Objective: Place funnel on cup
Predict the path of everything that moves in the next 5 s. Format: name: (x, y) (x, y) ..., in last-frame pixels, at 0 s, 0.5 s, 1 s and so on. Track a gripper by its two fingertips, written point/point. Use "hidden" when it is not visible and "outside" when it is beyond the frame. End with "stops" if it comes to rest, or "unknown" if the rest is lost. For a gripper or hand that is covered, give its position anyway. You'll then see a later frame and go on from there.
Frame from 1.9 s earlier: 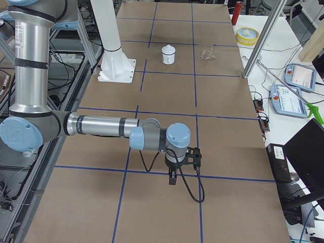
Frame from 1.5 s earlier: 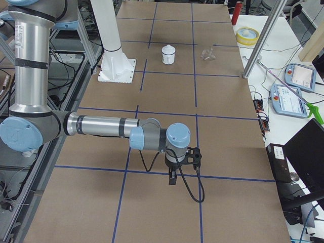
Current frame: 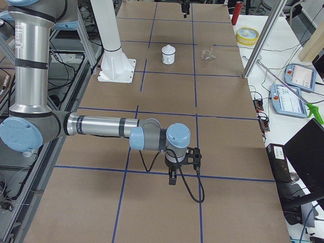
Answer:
white round lid: (169, 49) (169, 49) (169, 49) (169, 49) (169, 49) (169, 49) (169, 49) (169, 49) (169, 48) (170, 41) (172, 35)
robot's left gripper: (187, 16)/(185, 19) (177, 32)/(177, 36) (173, 41)/(175, 47) (171, 43)/(171, 49) (169, 45)/(170, 50) (168, 46)/(169, 51) (167, 46)/(168, 51) (168, 47)/(168, 51) (167, 47)/(168, 51) (167, 47)/(168, 50) (170, 40)/(171, 42)

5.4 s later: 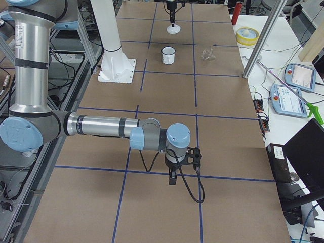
white round lid: (173, 29) (174, 35) (174, 39) (172, 43) (171, 46) stops
robot's left gripper: (172, 27)/(172, 29) (173, 31)/(172, 33) (172, 39)/(172, 41) (170, 42)/(170, 44) (170, 44)/(169, 46) (171, 44)/(169, 47) (179, 37)/(181, 41) (190, 39)/(196, 37) (200, 48)/(208, 42) (201, 54)/(209, 48) (205, 52)/(211, 47)

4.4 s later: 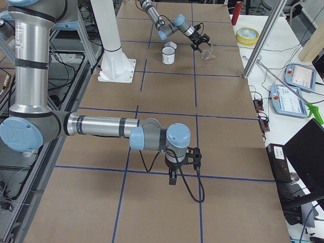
clear glass funnel: (208, 54) (208, 54) (208, 54) (208, 53) (207, 51) (206, 49) (191, 38) (177, 36) (168, 37) (168, 41) (168, 45)
robot's left gripper: (201, 53)/(209, 48) (203, 53)/(210, 48) (207, 50)/(213, 45) (209, 51)/(213, 48) (211, 50)/(211, 49) (210, 44)/(210, 44) (196, 34)/(196, 34) (178, 34)/(178, 34) (171, 40)/(171, 41) (169, 44)/(169, 44) (171, 49)/(171, 49)

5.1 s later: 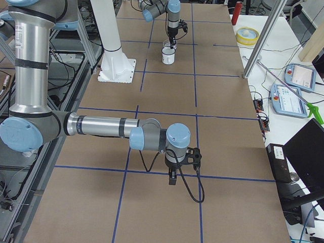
robot's left gripper: (170, 50)/(171, 50) (171, 53)/(171, 54) (170, 52)/(171, 55) (172, 40)/(173, 46) (187, 13)/(185, 19) outside/(188, 1) outside/(175, 0) stops

